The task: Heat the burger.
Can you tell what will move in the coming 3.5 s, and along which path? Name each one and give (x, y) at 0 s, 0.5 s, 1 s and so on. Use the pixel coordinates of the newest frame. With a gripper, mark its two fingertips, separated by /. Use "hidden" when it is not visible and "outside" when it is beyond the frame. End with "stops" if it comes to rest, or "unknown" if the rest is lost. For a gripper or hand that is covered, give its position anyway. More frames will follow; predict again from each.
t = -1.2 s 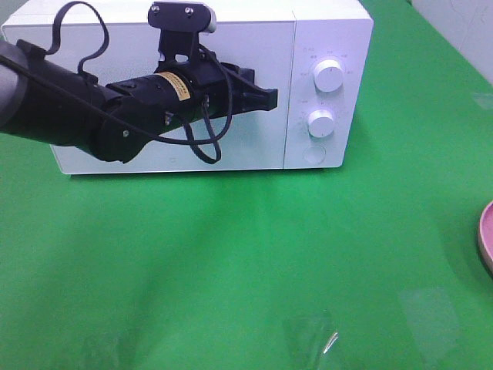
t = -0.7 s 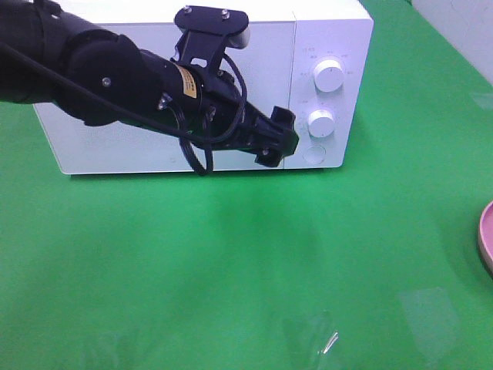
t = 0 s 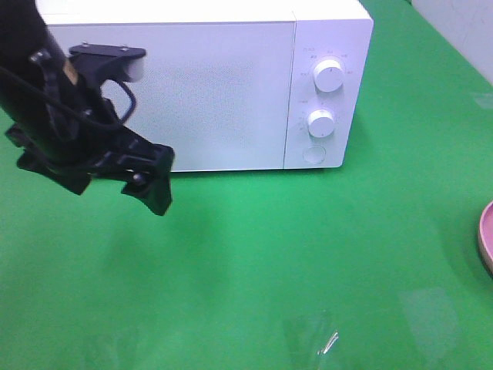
black robot gripper: (161, 214)/(79, 193) (25, 165)/(0, 150) outside outside outside outside outside outside

